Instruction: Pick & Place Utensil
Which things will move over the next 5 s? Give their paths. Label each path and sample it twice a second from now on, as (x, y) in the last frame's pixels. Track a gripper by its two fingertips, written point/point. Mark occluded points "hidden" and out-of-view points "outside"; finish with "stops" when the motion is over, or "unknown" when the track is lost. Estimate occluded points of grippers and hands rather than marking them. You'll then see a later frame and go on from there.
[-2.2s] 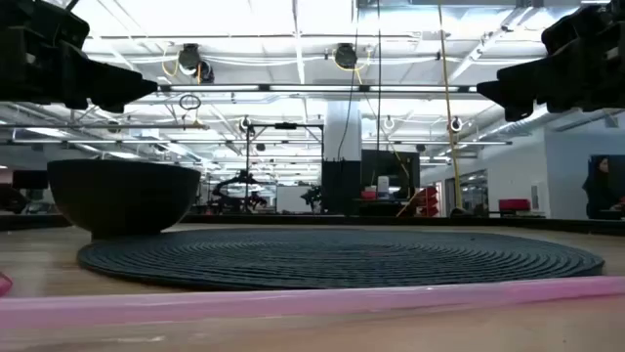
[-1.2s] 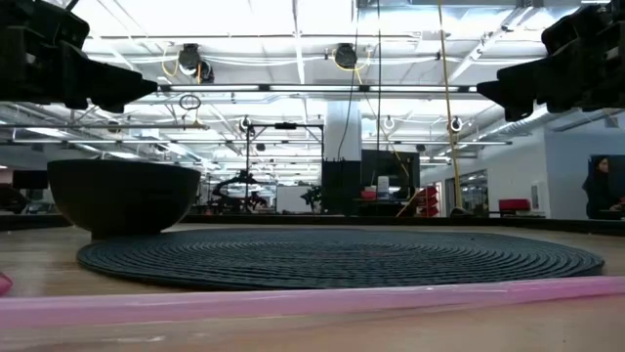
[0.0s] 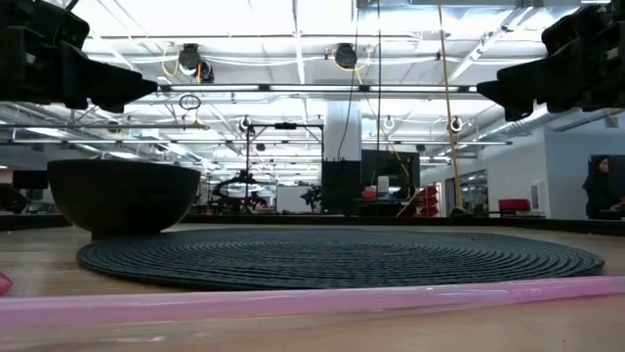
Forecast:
robot's left gripper: (156, 86)/(141, 80) (156, 85)/(141, 79) (156, 58)/(142, 41) (161, 75)/(160, 59) (162, 77)/(160, 62) (167, 37)/(158, 18) (215, 56)/(209, 44) (225, 59)/(219, 49) (218, 77)/(215, 72) (211, 85)/(208, 76) (205, 90)/(202, 78)
robot's right gripper: (502, 108)/(483, 117) (502, 113)/(483, 110) (504, 62)/(485, 89) (484, 71)/(475, 96) (505, 37)/(486, 58) (495, 29)/(477, 50) (482, 27)/(465, 46) (463, 28)/(447, 47) (434, 77)/(436, 87) (430, 66)/(428, 81) (409, 61)/(404, 76)

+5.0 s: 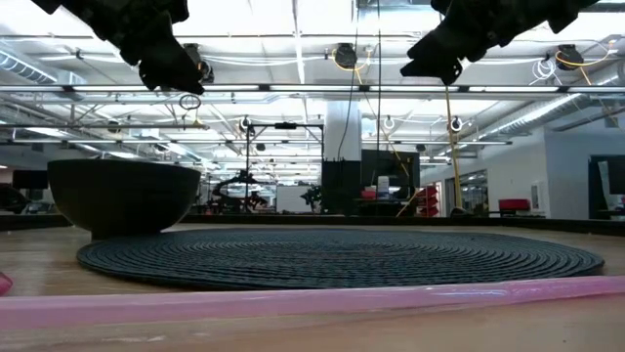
black bowl: (123, 195) (123, 195) (123, 195) (123, 195) (123, 195) (117, 195) (118, 195) (120, 195) (125, 190) (158, 154) (216, 120)
robot's left gripper: (205, 90)/(202, 78) (185, 110)/(186, 103) (156, 139)/(155, 136) (142, 175)/(139, 175) (136, 190)/(134, 190) (132, 194)/(131, 194) (133, 194)/(133, 194) (133, 194)/(133, 194) (136, 187)/(136, 187) (162, 152)/(162, 152) (219, 140)/(219, 140)
robot's right gripper: (409, 61)/(404, 76) (395, 64)/(391, 79) stops

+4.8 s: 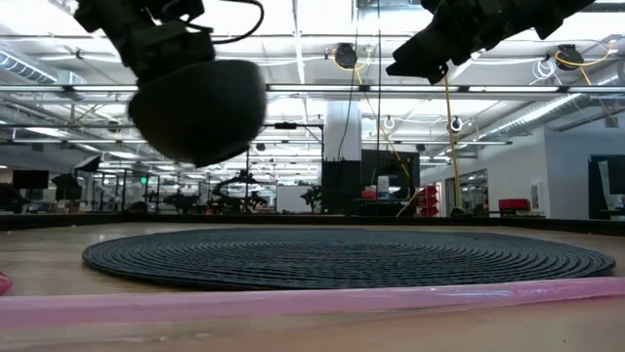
black bowl: (198, 112) (237, 128) (250, 124) (257, 116) (256, 155) (262, 148) (258, 170) (260, 185) (262, 189) stops
robot's left gripper: (205, 133)/(205, 132) (236, 151)/(237, 150) (248, 150)/(248, 150) (249, 149)/(249, 148) (250, 165)/(250, 165) (257, 163)/(257, 162) (259, 174)/(259, 174) (257, 180)/(257, 178) (259, 180)/(260, 179) (271, 176)/(272, 175) (264, 180)/(265, 179)
robot's right gripper: (394, 62)/(389, 75) (392, 57)/(388, 71) (392, 57)/(387, 71) (392, 57)/(387, 71) (396, 63)/(390, 77) (405, 68)/(400, 82) (407, 71)/(401, 84) (407, 71)/(401, 84) (410, 75)/(404, 89) stops

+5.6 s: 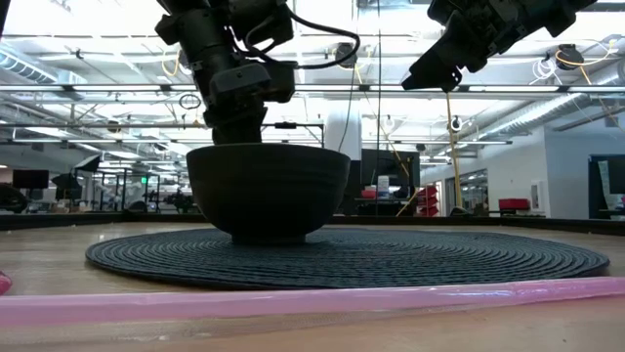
robot's left gripper: (262, 181)/(263, 180) (271, 172)/(272, 169) (263, 104)/(265, 97) (204, 23)/(193, 4) (147, 40)/(124, 15) (172, 6)/outside (138, 84)/(112, 69) (108, 83)/(72, 58) (85, 125)/(39, 105) (27, 165)/outside outside
robot's right gripper: (411, 77)/(405, 91) (411, 77)/(405, 91) (411, 77)/(405, 90) (410, 76)/(404, 90) (410, 76)/(404, 89) (423, 59)/(414, 69) (505, 69)/(491, 83) (489, 86)/(481, 100) (465, 79)/(460, 95) stops

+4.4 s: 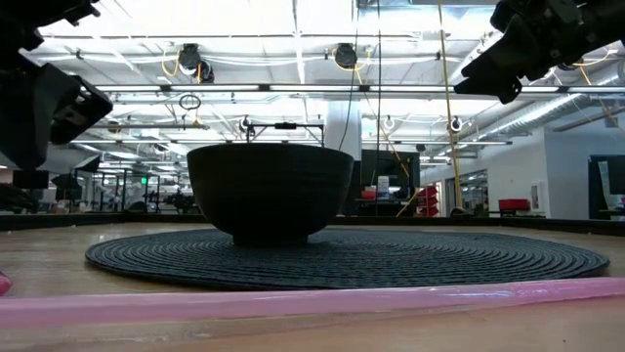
dark pink plastic utensil: (4, 285) (4, 285) (4, 285) (4, 285) (10, 282) (41, 268) (51, 263) (52, 260) (48, 257) stops
robot's left gripper: (33, 162)/outside (0, 214)/outside (17, 226)/outside outside outside outside outside outside outside outside outside

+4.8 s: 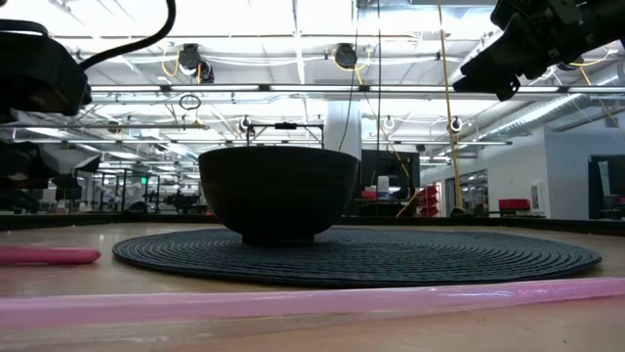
robot's right gripper: (464, 76)/(458, 91) (465, 79)/(459, 93) (464, 77)/(458, 92) (466, 81)/(460, 95) (466, 81)/(460, 95) (468, 85)/(461, 99) (470, 89)/(463, 102) (470, 89)/(463, 102) (472, 93)/(465, 106) (473, 107)/(466, 119) (473, 107)/(466, 119)

